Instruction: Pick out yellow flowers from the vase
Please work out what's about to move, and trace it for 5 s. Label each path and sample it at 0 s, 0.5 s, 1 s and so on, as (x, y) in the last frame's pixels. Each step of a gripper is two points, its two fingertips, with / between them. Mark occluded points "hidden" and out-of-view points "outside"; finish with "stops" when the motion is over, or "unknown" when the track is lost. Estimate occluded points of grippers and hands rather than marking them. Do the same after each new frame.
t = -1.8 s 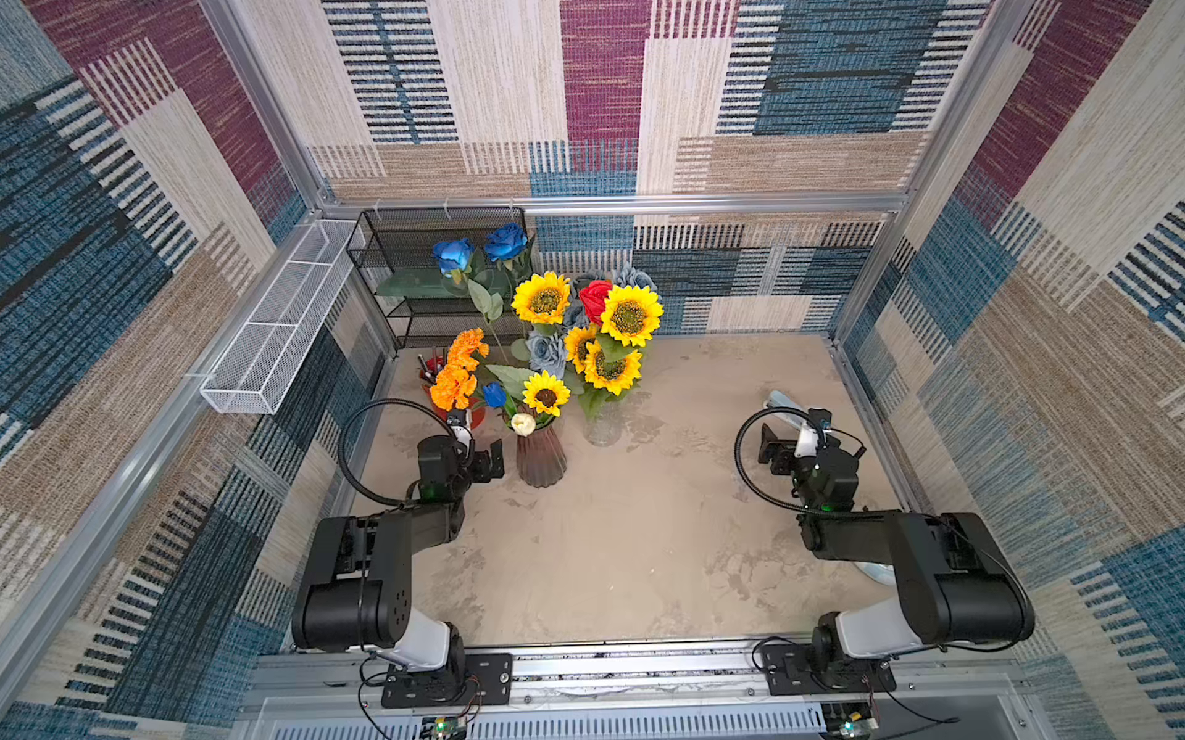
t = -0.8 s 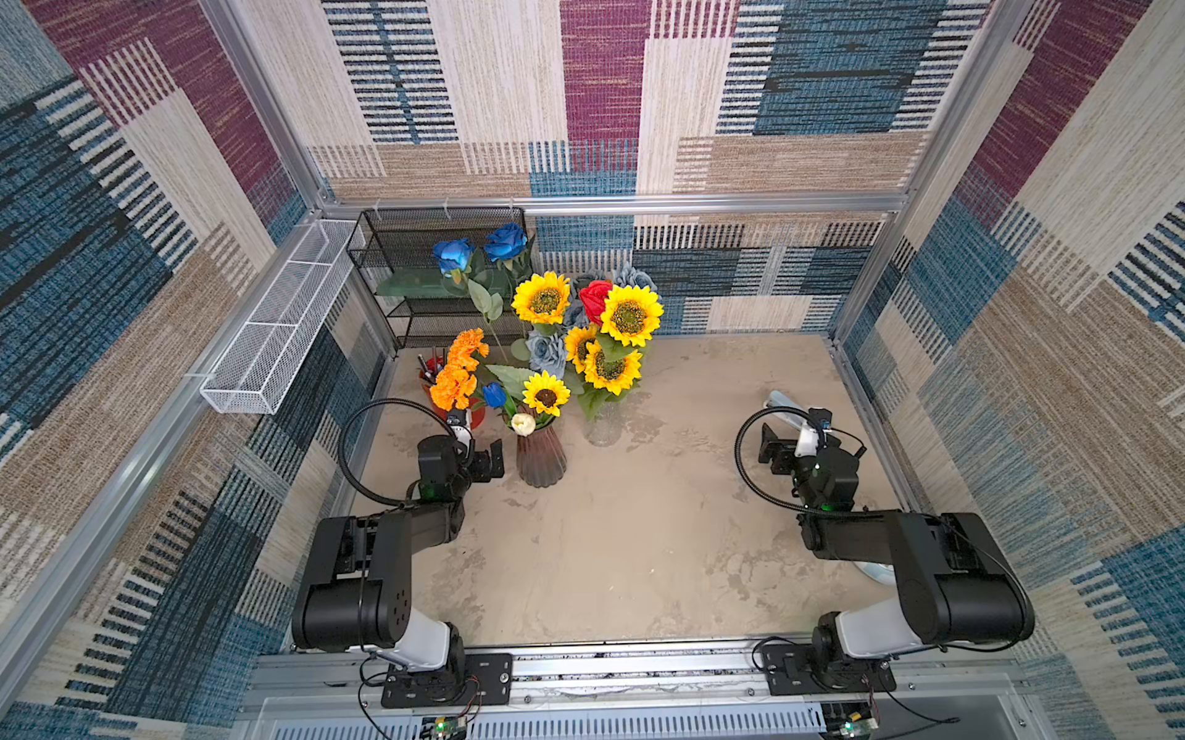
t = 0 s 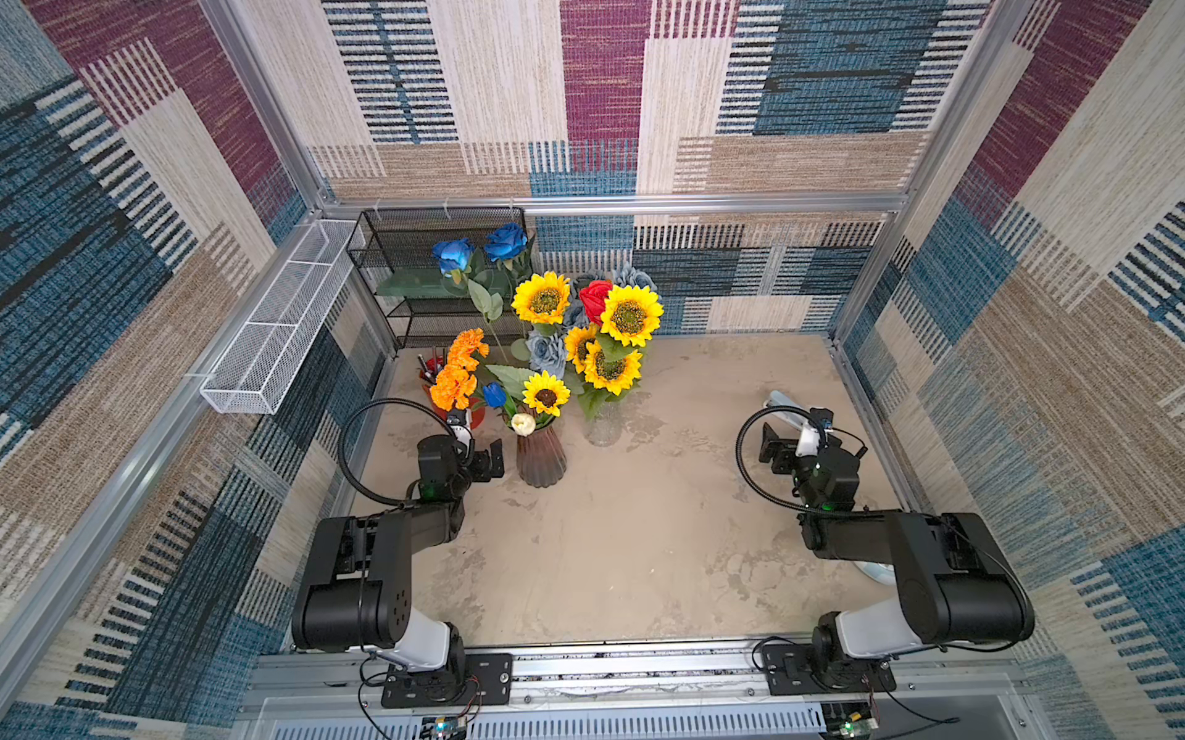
robot's left gripper: (456, 442)/(500, 442) (433, 427)/(481, 422) (388, 438)/(439, 412) (410, 412)/(470, 395) (444, 408)/(503, 408) (475, 370)/(532, 370) (520, 368)/(574, 376) (439, 413)/(502, 409) (531, 374)/(589, 384) (530, 347)/(589, 353) (520, 314)/(571, 316)
robot's right gripper: (767, 425)/(812, 428) (769, 386)/(816, 394) (749, 371)/(798, 378) (724, 378)/(773, 380) (718, 384)/(766, 385) (717, 389)/(765, 391) (713, 393)/(760, 394) stops

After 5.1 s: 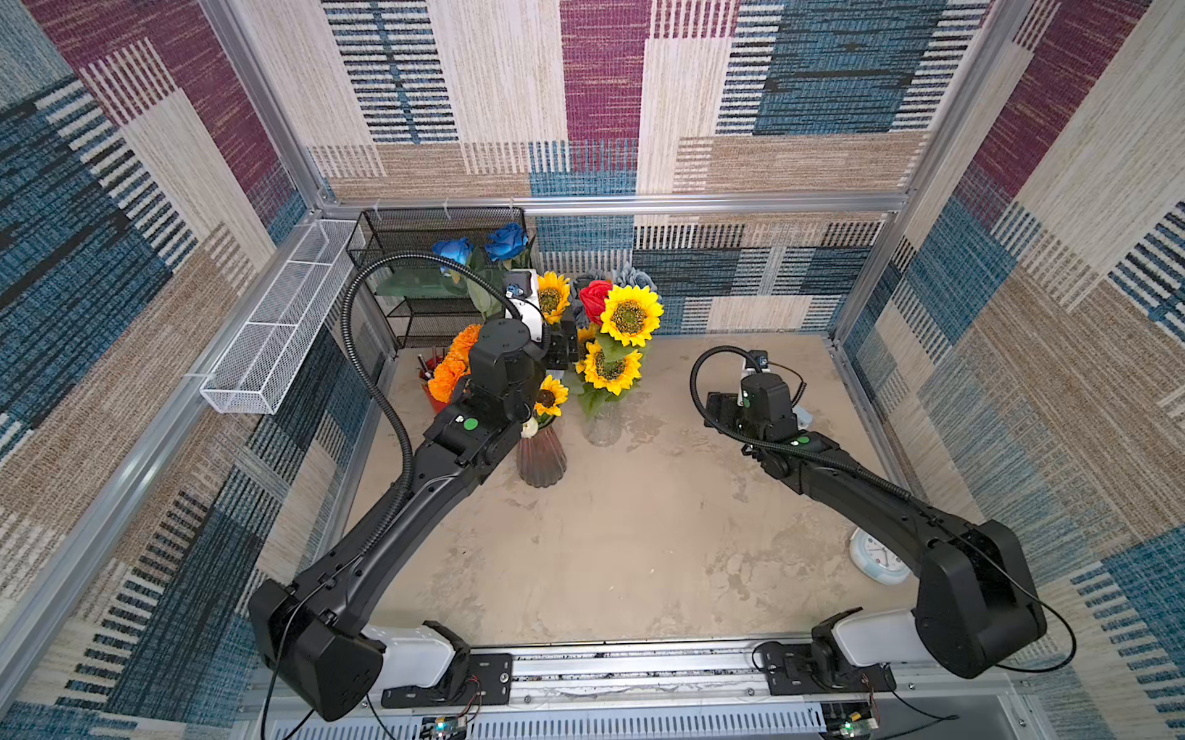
long-stemmed yellow sunflower: (561, 339) (561, 335) (559, 316) (508, 276) (456, 236) (407, 205) (344, 257) (457, 342) (508, 369) (554, 391) (563, 403)
robot's left gripper: (522, 308)/(572, 310) (534, 301)/(569, 303) (541, 277)/(567, 279) (523, 244)/(552, 246) (454, 207)/(489, 211) (358, 179)/(400, 185) (297, 227)/(342, 232) (425, 288)/(457, 298) (517, 344)/(540, 354) (532, 337)/(553, 347) (532, 333)/(569, 349)
robot's right gripper: (710, 397)/(756, 398) (710, 396)/(756, 398) (709, 398)/(755, 400) (709, 396)/(755, 399) (712, 393)/(758, 395) (713, 389)/(760, 391) (723, 376)/(772, 372) (685, 415)/(721, 364) (607, 452)/(618, 391) (575, 451)/(577, 439) (577, 450)/(577, 447)

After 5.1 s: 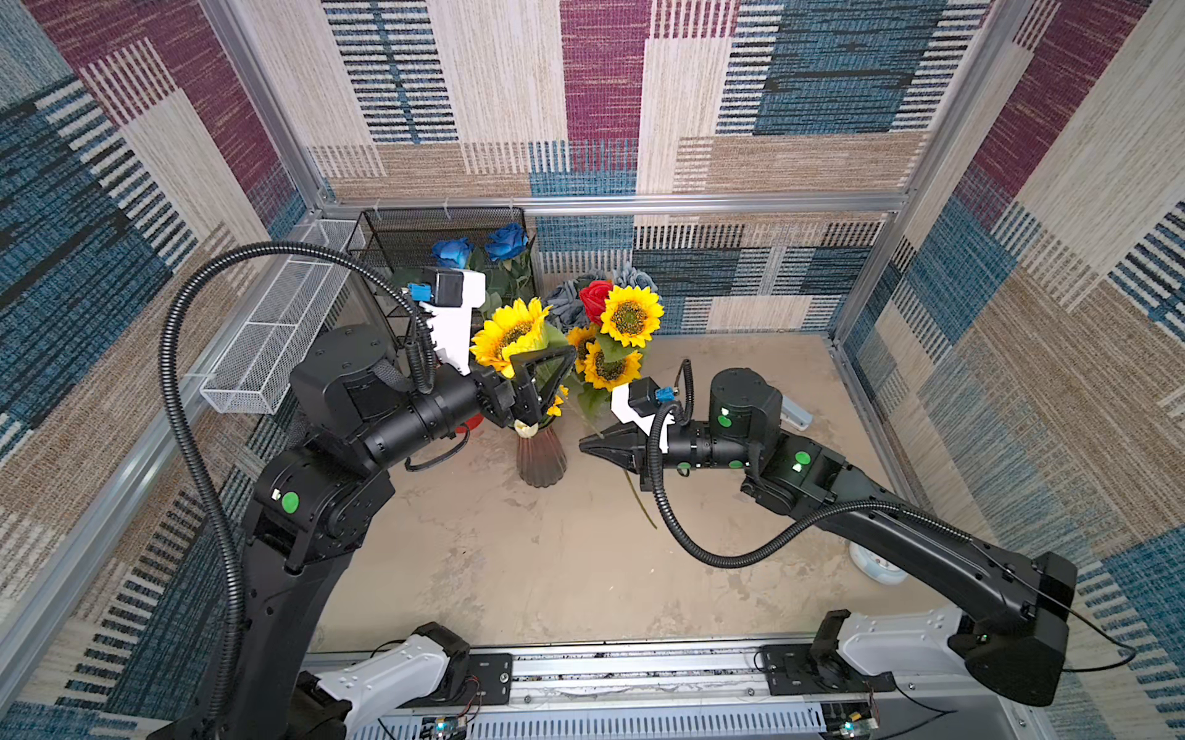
long-stemmed yellow sunflower: (563, 405) (657, 348) (701, 361) (717, 393) (705, 437) (707, 458) stops
robot's left gripper: (522, 330)/(574, 351) (490, 331)/(547, 348) (492, 342)/(551, 354) (494, 342)/(553, 352) (502, 345)/(559, 355) (506, 344)/(563, 355) (521, 342)/(576, 356) (586, 359)/(629, 383) (599, 337)/(653, 373) (617, 316)/(668, 354) (629, 301)/(663, 326)
robot's right gripper: (580, 448)/(580, 445) (641, 384)/(642, 382) (726, 348)/(728, 348) (702, 386)/(704, 386) (698, 438)/(700, 439) (687, 442)/(710, 446) (699, 402)/(735, 406) (707, 393)/(744, 398) stops

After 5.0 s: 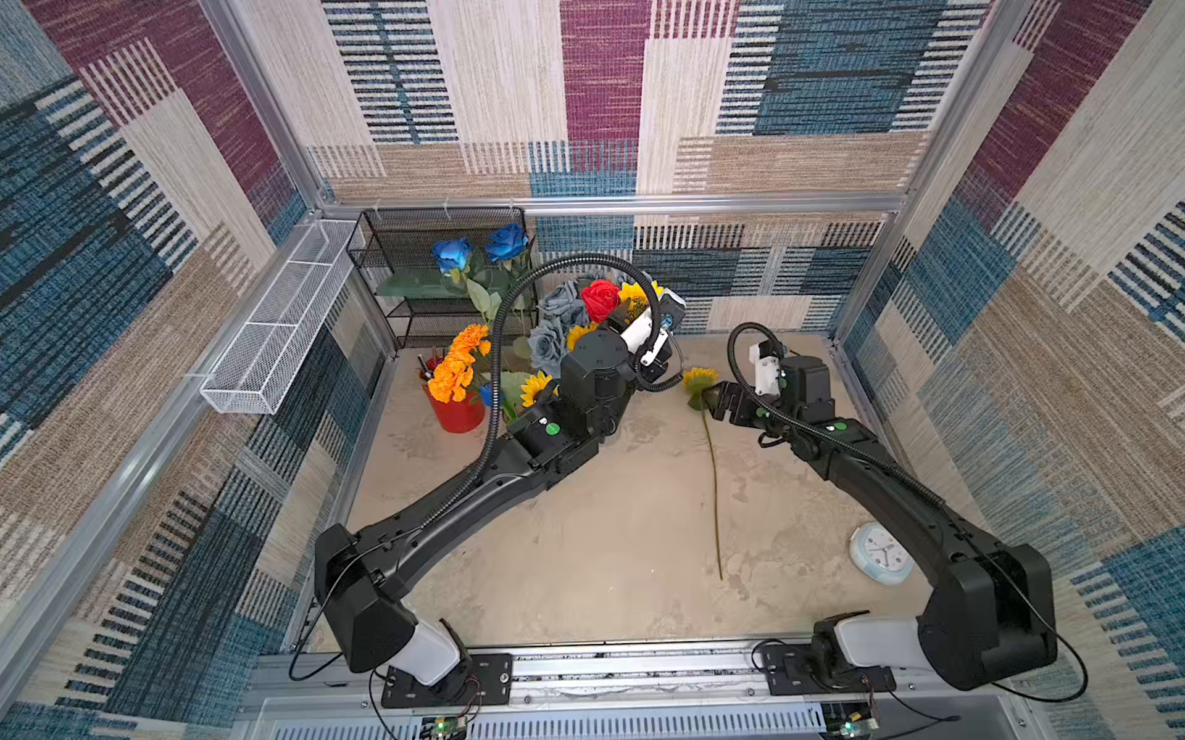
large leafy yellow sunflower: (628, 342) (628, 344) (633, 344) (640, 338) (640, 333) (631, 316) (622, 291) (598, 271) (581, 282) (593, 353) (617, 401)
robot's left gripper: (631, 303)/(660, 324) (637, 291)/(640, 294) (620, 320)/(663, 356) (636, 294)/(677, 326) (651, 284)/(656, 289) (638, 254)/(647, 260) (632, 228)/(641, 234) (597, 161)/(610, 168) (516, 133)/(533, 139) (540, 211)/(554, 219) (583, 267)/(594, 275)
robot's right gripper: (703, 393)/(739, 399) (704, 393)/(740, 400) (704, 395)/(740, 403) (703, 395)/(739, 402) (702, 395)/(737, 402) (702, 395)/(737, 402) (702, 393)/(737, 400) (702, 381)/(738, 383) (711, 365)/(749, 355) (727, 380)/(761, 345) (655, 440)/(662, 383)

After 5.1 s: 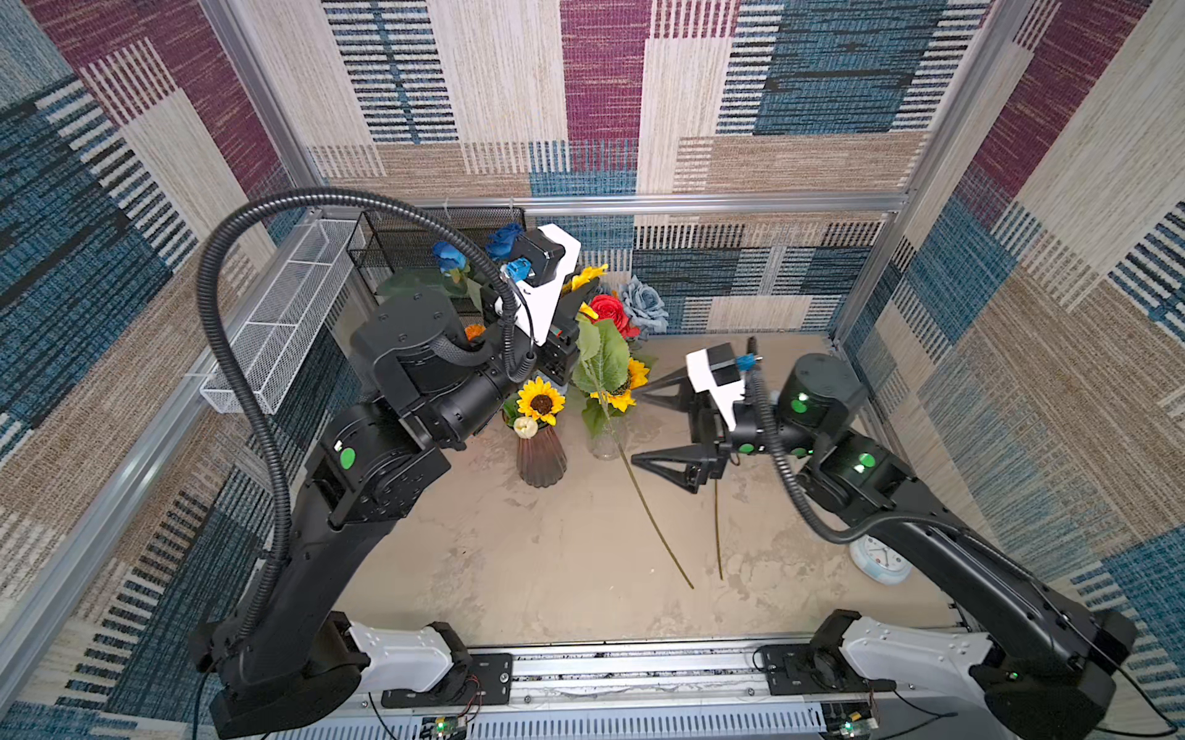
large leafy yellow sunflower: (620, 407) (624, 407) (664, 397) (703, 387) (743, 377) (736, 403) (731, 418) (722, 435) (725, 455) stops
robot's left gripper: (586, 274)/(598, 283) (605, 275)/(616, 283) (588, 261)/(645, 303) (557, 267)/(627, 314) (549, 290)/(617, 332) (558, 295)/(625, 336) (563, 294)/(629, 333) (548, 296)/(615, 329) (545, 297)/(611, 329) (549, 332)/(609, 364) (438, 362)/(505, 361)
robot's right gripper: (634, 452)/(635, 392) (595, 452)/(595, 441) (601, 444)/(601, 442) (672, 367)/(673, 366) (717, 381)/(718, 381) (717, 412)/(719, 412) (718, 420)/(720, 420) (715, 434)/(717, 435) (707, 433)/(732, 438) (711, 400)/(743, 405) (712, 392)/(746, 397)

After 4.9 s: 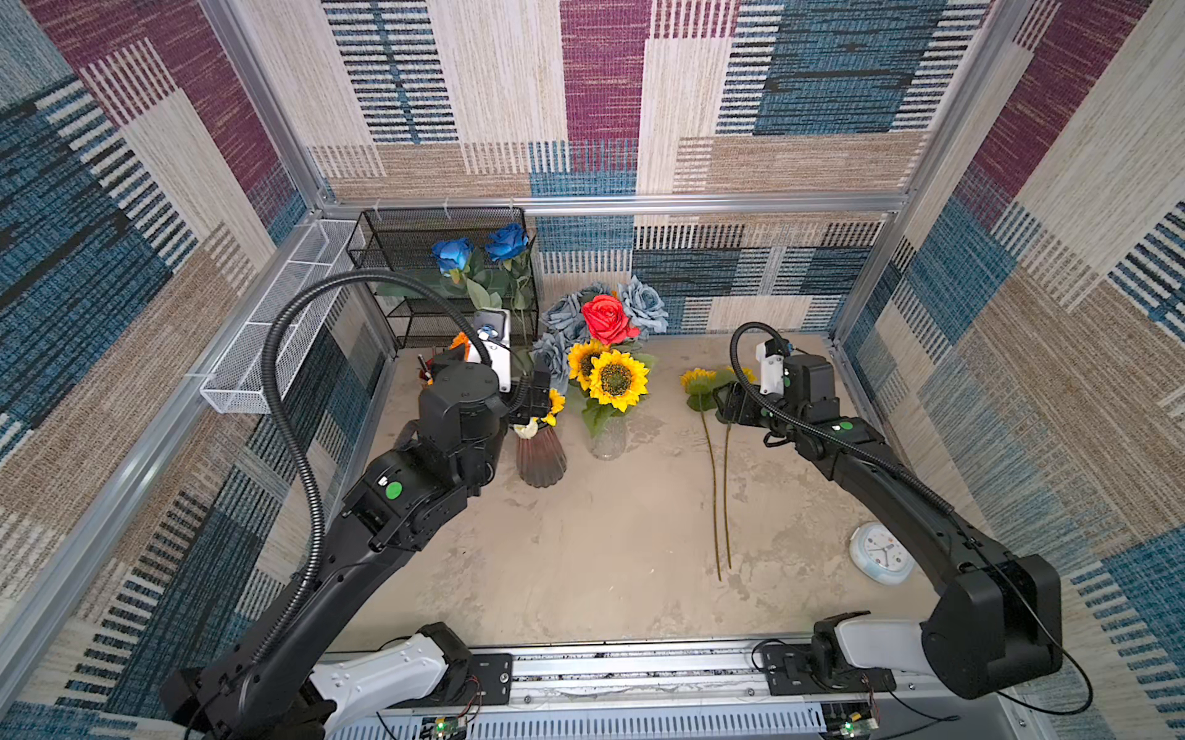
robot's left gripper: (469, 347)/(538, 357) (482, 377)/(539, 379) (559, 398)/(613, 424) (578, 373)/(630, 403) (591, 361)/(641, 390) (609, 362)/(625, 371) (616, 353)/(621, 356) (583, 346)/(622, 367) (586, 403)/(612, 417) (601, 385)/(619, 393) (597, 375)/(616, 382)

